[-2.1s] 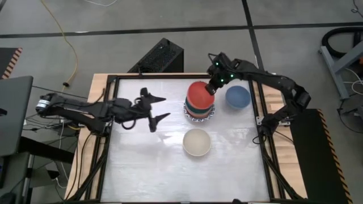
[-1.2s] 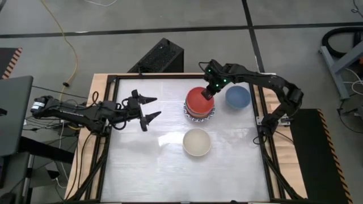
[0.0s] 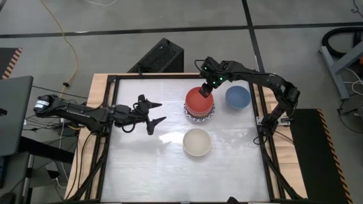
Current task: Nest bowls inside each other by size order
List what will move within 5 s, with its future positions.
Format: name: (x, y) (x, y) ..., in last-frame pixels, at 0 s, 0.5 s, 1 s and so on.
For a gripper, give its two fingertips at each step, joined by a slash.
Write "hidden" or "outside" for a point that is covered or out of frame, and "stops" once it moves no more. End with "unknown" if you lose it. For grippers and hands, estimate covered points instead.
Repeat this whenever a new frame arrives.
blue bowl: (238, 97) (238, 97) (238, 97) (238, 96) (237, 90) (224, 78) (207, 87) (203, 94) (202, 96) (200, 99) (200, 99)
robot's right gripper: (203, 90)/(206, 87) (205, 87)/(209, 83) (226, 98)/(231, 95) (228, 105)/(231, 101) (229, 101)/(229, 101) (220, 88)/(220, 88) (209, 105)/(209, 104) (207, 110)/(207, 110) (205, 112)/(205, 112) (203, 111)/(203, 109) (203, 111)/(203, 107)

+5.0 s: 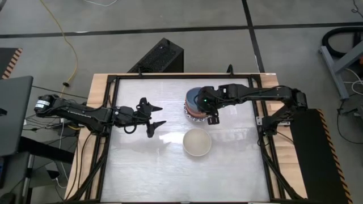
cream bowl: (197, 142) (197, 142) (197, 142) (197, 142) (197, 142) (197, 142) (197, 142) (197, 142) (197, 142) (198, 130) (199, 116)
robot's right gripper: (203, 111)/(203, 107) (202, 110)/(201, 103) (197, 106)/(197, 104) (198, 105)/(198, 104) (211, 123)/(212, 120) (210, 133)/(213, 126) (206, 134)/(210, 128) (206, 137)/(210, 131) (205, 138)/(208, 133) (207, 140)/(207, 140) (204, 126)/(204, 126)

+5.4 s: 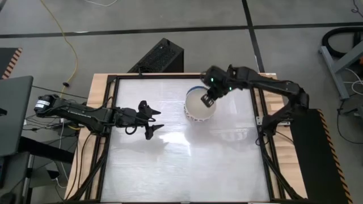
robot's left gripper: (162, 113)/(164, 125) (162, 113)/(164, 125) (162, 113)/(164, 125) (161, 113)/(164, 125) (161, 113)/(164, 125) (161, 113)/(164, 125) (162, 114)/(164, 125) (152, 102)/(154, 115) (132, 102)/(129, 117) (136, 108)/(132, 122) (142, 116)/(139, 128)
robot's right gripper: (207, 97)/(207, 97) (208, 91)/(208, 91) (206, 94)/(207, 93) (207, 92)/(208, 91) (205, 92)/(206, 90) (204, 94)/(207, 90) (204, 92)/(207, 87) (213, 95)/(213, 89) (247, 110)/(244, 101) (248, 115)/(245, 108) (233, 122)/(230, 115)

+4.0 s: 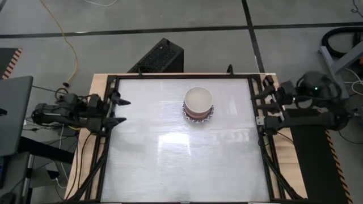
robot's left gripper: (132, 102)/(129, 117) (136, 108)/(132, 122) (142, 116)/(139, 128) (139, 119)/(135, 131) (141, 123)/(136, 134) (141, 123)/(137, 135) (143, 118)/(141, 130) stops
robot's right gripper: (247, 110)/(244, 101) (248, 115)/(245, 108) (233, 122)/(230, 115) (230, 124)/(228, 117) (228, 124)/(226, 118) stops

